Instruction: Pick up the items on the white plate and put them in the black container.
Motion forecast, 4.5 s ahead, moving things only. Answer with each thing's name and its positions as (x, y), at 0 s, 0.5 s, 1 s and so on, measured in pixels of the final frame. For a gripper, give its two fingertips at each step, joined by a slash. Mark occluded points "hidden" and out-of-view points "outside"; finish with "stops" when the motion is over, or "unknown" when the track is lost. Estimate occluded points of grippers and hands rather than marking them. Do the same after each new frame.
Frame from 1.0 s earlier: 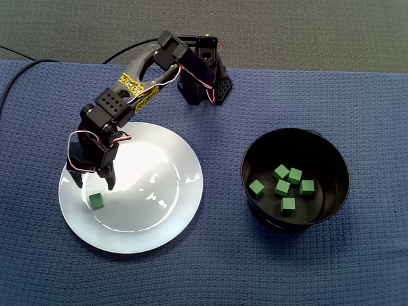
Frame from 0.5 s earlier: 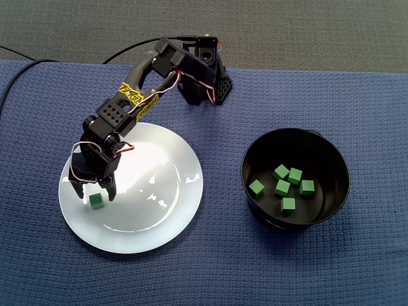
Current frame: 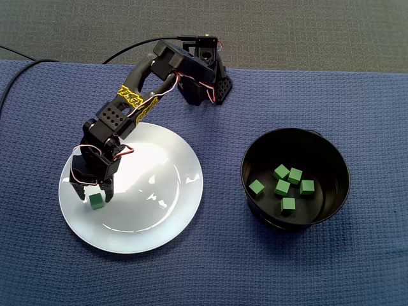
green cube: (96, 201) (90, 205) (91, 198) (111, 189) (209, 173) (287, 160) (290, 161) stops
gripper: (81, 202)/(92, 205) (81, 203)/(83, 203) (85, 198)/(87, 199) (102, 170)/(103, 171) (253, 115)/(255, 114) (280, 162)/(282, 162) (272, 147)/(295, 148) (223, 108)/(225, 108) (201, 148)/(201, 148) (201, 135)/(204, 135)

